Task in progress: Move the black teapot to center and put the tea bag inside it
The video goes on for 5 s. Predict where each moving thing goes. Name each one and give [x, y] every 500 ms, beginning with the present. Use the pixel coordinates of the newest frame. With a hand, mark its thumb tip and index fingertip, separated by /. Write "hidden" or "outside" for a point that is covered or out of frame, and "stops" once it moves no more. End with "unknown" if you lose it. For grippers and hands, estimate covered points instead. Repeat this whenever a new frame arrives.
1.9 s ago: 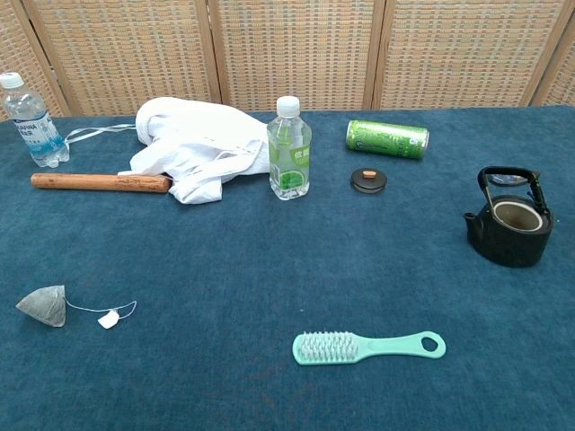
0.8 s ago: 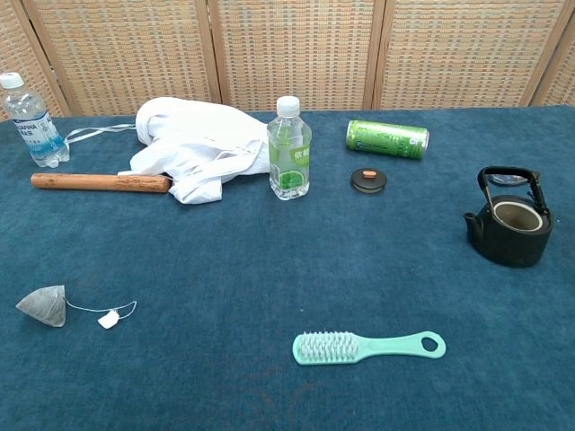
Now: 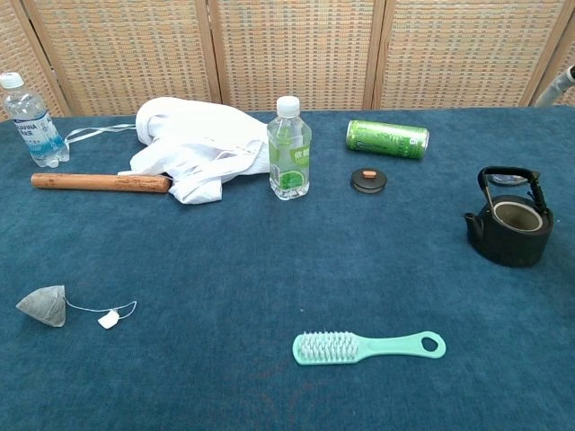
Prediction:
black teapot: [510, 225] [510, 225] [510, 225] [510, 225] [510, 225] [513, 229] [516, 233] [518, 236] [518, 242] stops
right robot hand: [573, 148]/[537, 106] [547, 168]/[507, 126] [501, 136]/[488, 140] [497, 149]/[487, 156] [498, 152]/[502, 166] [500, 153]/[512, 174] [509, 145]/[521, 174] [529, 157]/[539, 181] [535, 171]/[546, 198] [548, 182]/[561, 209] [542, 202]/[557, 230]

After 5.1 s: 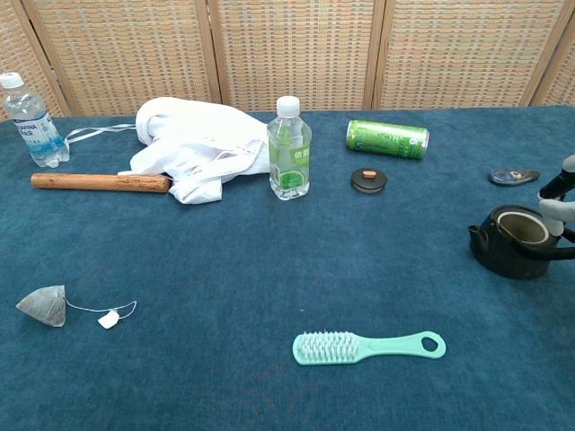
black teapot: [518, 242] [518, 242] [518, 242] [519, 243] [523, 245] [510, 247] [452, 248] [383, 253] [331, 246] [299, 242] [281, 251]
right robot hand: [541, 206]/[556, 234] [533, 221]/[550, 248] [533, 237]/[552, 264] [530, 243]/[557, 270] [523, 231]/[573, 257] [495, 198]/[558, 223] [428, 175]/[501, 200] [352, 172]/[425, 195] [292, 174]/[365, 196] [256, 177]/[327, 197] [238, 185]/[306, 203]

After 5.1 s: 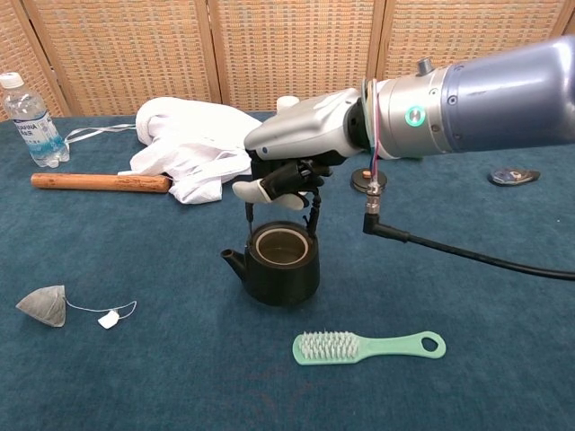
black teapot: [278, 254] [287, 264] stops
left robot hand: outside outside outside outside outside outside outside [2, 268]/[37, 219] [38, 315]/[75, 270] [52, 323]/[76, 290] [77, 327]/[96, 295]
right robot hand: [234, 188]/[302, 206] [246, 205]/[303, 222] [254, 203]/[279, 222] [274, 157]/[276, 165] [355, 104]/[355, 126] [460, 84]/[459, 113] [556, 98]/[551, 122] outside outside outside outside

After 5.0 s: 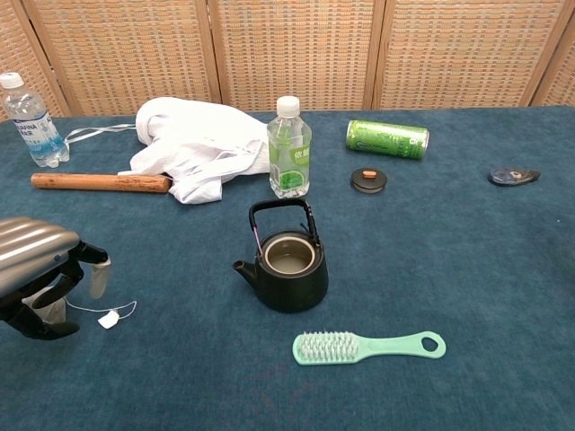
pyramid tea bag with string and tag: [48, 306] [48, 306] [48, 306] [48, 306] [48, 306] [48, 306] [48, 306] [48, 306] [53, 304] [148, 294] [172, 242]
left robot hand: [77, 327]/[96, 295] [93, 337]/[111, 307] [99, 333]/[113, 309] [106, 330]/[118, 311] [114, 324]/[122, 311] [122, 317]/[125, 311] [125, 313]/[126, 309] [123, 297]/[124, 292] [120, 251]/[121, 247] [124, 202]/[125, 198] [162, 144]/[163, 137]

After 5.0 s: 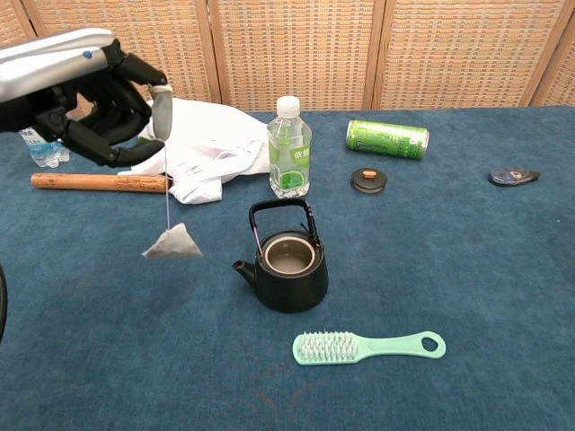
pyramid tea bag with string and tag: [172, 242] [248, 215] [264, 225] [250, 232] [267, 239] [289, 246] stops
left robot hand: [162, 144]/[163, 137] [204, 96]/[204, 91] [237, 97]/[237, 93] [252, 118]/[253, 112] [268, 121]/[269, 115] [276, 134]/[277, 129] [265, 171]/[267, 166] [230, 228]/[233, 224] [202, 257]/[205, 252] [187, 277]/[193, 272] [189, 277]/[216, 262]

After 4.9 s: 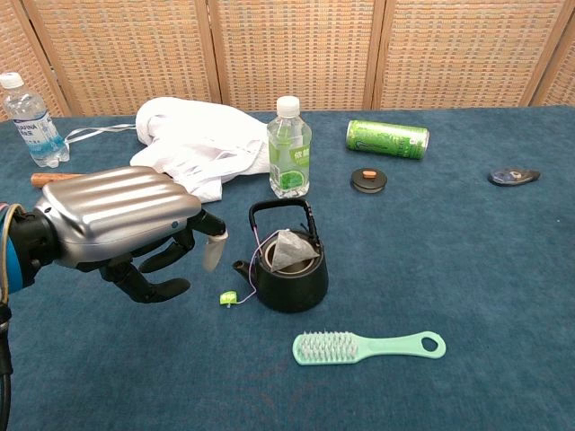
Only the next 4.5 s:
pyramid tea bag with string and tag: [290, 251] [290, 251] [290, 251] [290, 254] [291, 259] [288, 265] stops
left robot hand: [188, 284]/[208, 269] [193, 251]/[248, 232] [221, 231]/[276, 233] [241, 250]/[290, 254] [248, 264]/[294, 263] [255, 263]/[297, 261] [232, 230]/[285, 220] [132, 182]/[188, 124] [1, 169]/[34, 81] outside

